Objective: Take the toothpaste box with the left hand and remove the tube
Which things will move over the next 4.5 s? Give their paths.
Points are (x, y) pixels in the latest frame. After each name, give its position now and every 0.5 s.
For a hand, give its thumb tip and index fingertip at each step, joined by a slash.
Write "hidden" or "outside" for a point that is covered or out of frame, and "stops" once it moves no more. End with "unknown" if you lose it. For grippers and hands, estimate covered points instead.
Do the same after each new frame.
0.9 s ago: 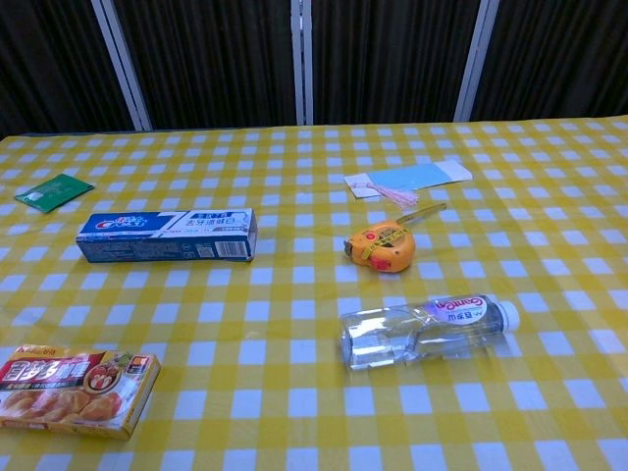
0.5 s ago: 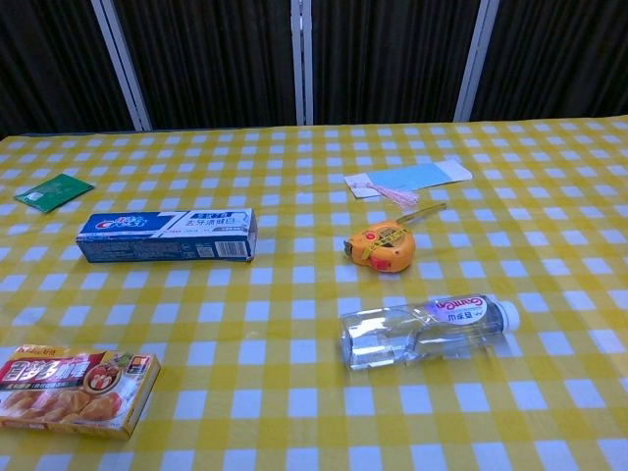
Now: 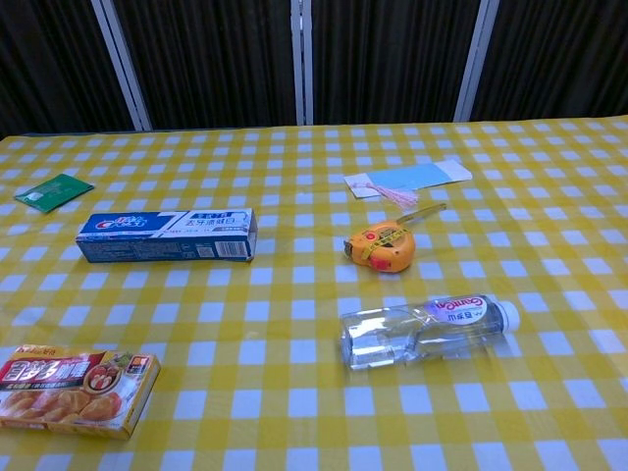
blue and white toothpaste box: (168, 235) (168, 235) (168, 235) (168, 235) (163, 233) (135, 185) (107, 77) (82, 24) (121, 140) (144, 246)
blue and white toothpaste tube: hidden hidden hidden hidden hidden hidden (135, 81) (246, 160) (274, 183) (274, 184)
left robot hand: outside (0, 201)/(12, 142) (54, 232)/(83, 172) (122, 253)/(155, 198) (151, 248)/(171, 211) (124, 198)/(145, 162) (70, 79)/(109, 47) (34, 23)/(82, 4) (69, 120)/(116, 73) (54, 208)/(102, 116)

